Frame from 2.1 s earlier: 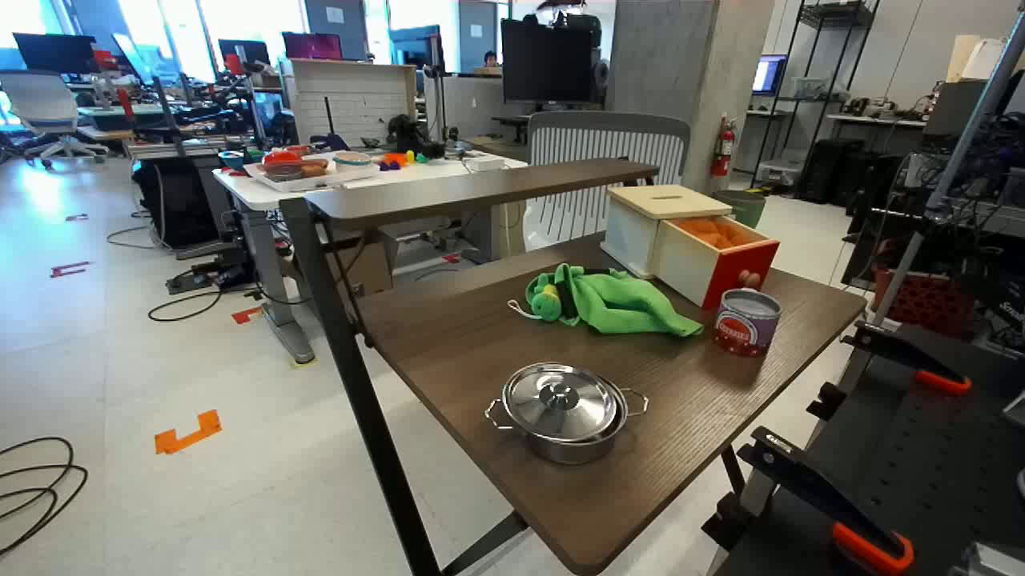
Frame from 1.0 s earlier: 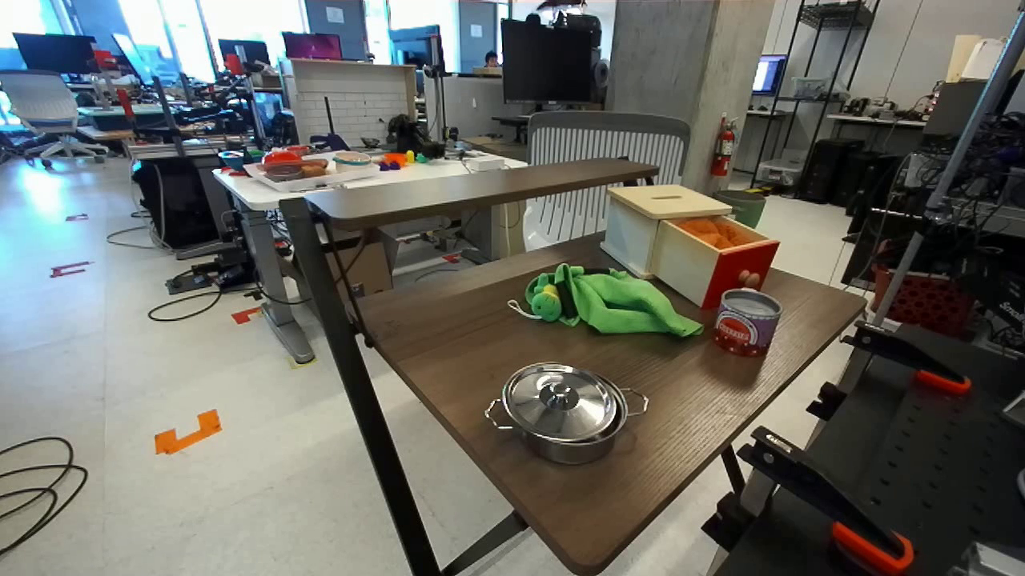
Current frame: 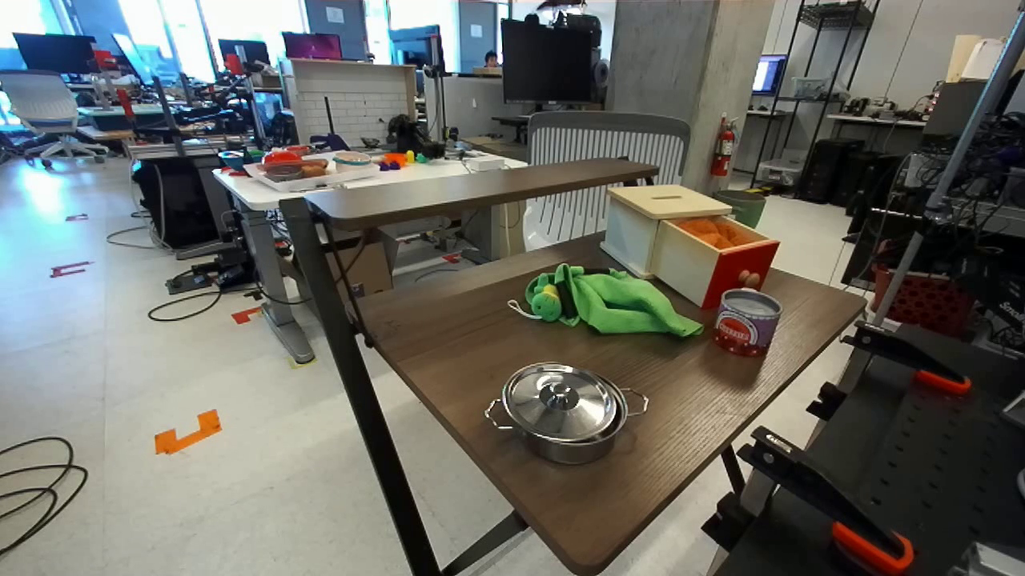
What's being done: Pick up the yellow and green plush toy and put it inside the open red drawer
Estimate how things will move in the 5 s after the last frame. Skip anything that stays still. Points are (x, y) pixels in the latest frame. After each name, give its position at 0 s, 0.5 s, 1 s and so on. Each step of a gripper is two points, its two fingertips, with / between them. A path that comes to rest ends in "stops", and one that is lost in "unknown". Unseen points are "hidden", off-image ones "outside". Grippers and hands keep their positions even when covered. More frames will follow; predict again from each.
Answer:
gripper: outside outside outside outside outside outside outside (922, 36)/(878, 34) (761, 143)/(679, 148) (617, 188)/(531, 174) (554, 233)/(473, 215)

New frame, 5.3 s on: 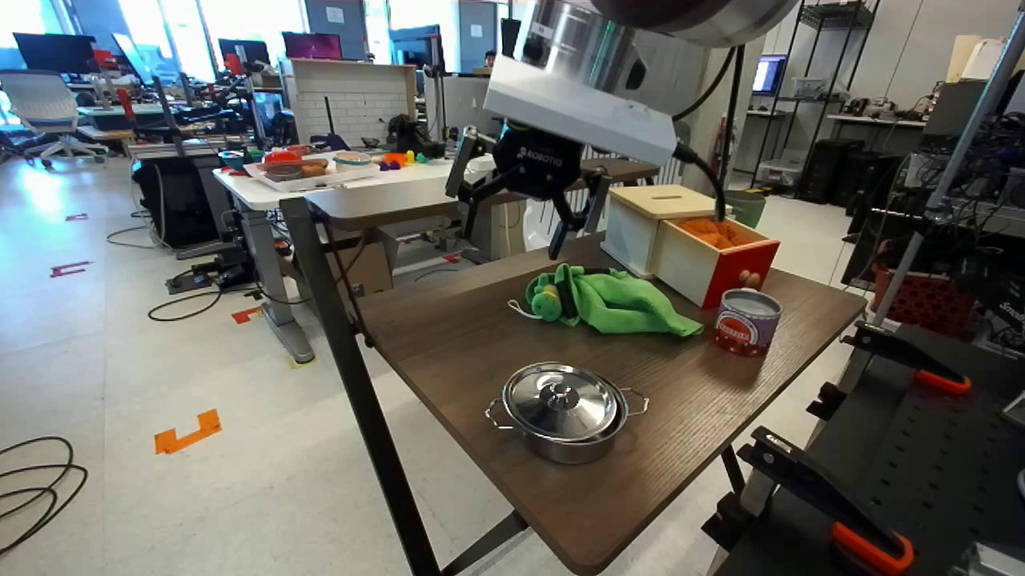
gripper: (549, 254)/(471, 236) (545, 278)/(474, 261) (544, 298)/(477, 281) (554, 301)/(489, 284) (564, 313)/(504, 300) (552, 321)/(529, 317) (538, 317)/(537, 317) (537, 305)/(504, 298) (555, 276)/(491, 261) stops

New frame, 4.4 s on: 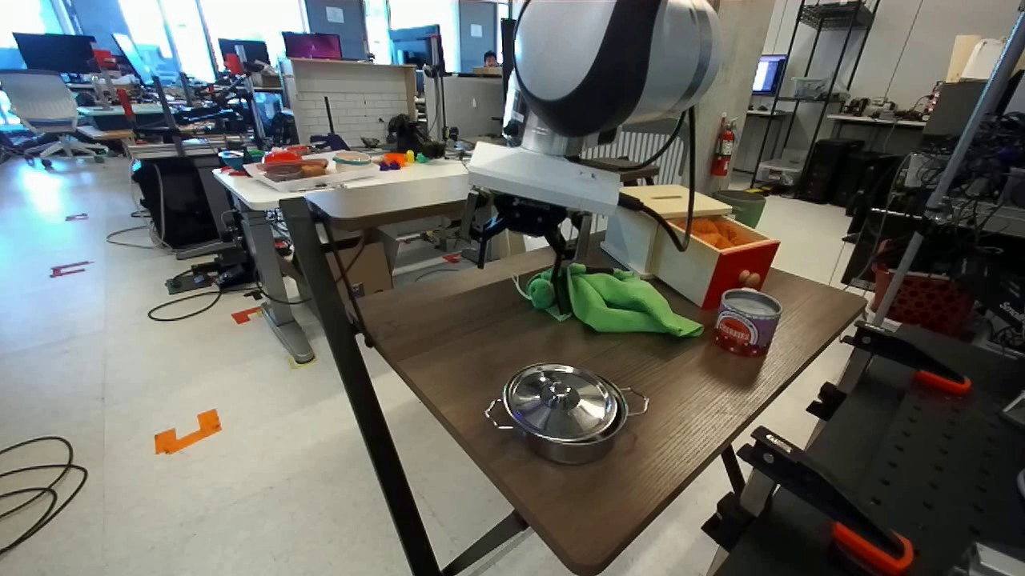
yellow and green plush toy: (543, 293) (544, 293) (546, 293) (544, 293) (536, 293) (498, 288) (508, 243) (633, 182) (689, 188) (724, 211) (731, 224)
green cloth: (615, 302) (615, 302) (615, 302) (615, 302) (604, 300) (582, 299) stops
gripper: (550, 278)/(485, 266) (546, 280)/(482, 268) (567, 274)/(506, 264) (564, 295)/(509, 288) (544, 298)/(524, 296) (504, 297)/(493, 296) (501, 252)/(489, 251) (636, 184)/(625, 182) (719, 185)/(708, 183) (739, 211)/(729, 209) (731, 235)/(719, 234)

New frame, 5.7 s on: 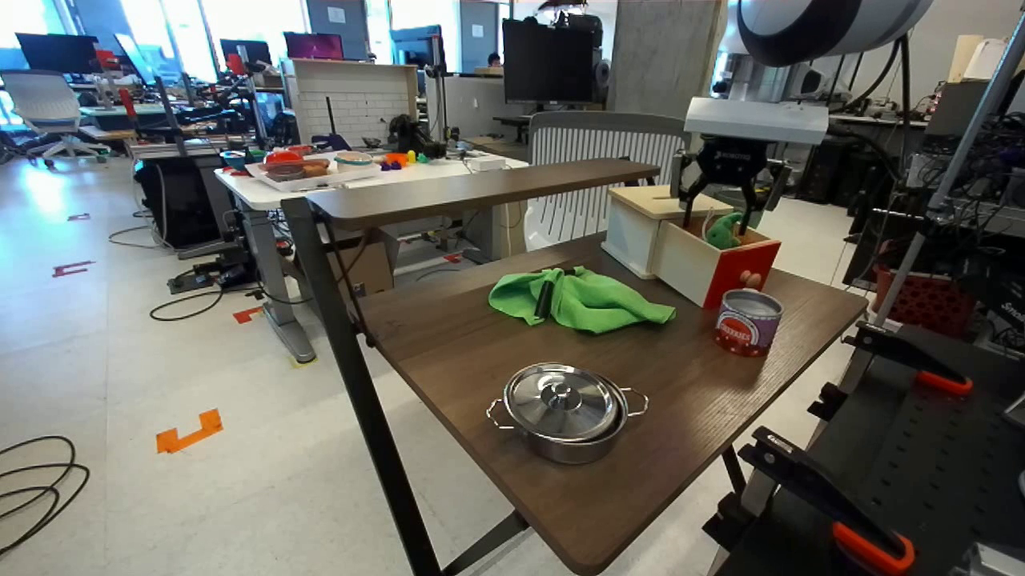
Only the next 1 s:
gripper: (738, 232)/(688, 225) (748, 220)/(681, 212) (811, 226)/(741, 230)

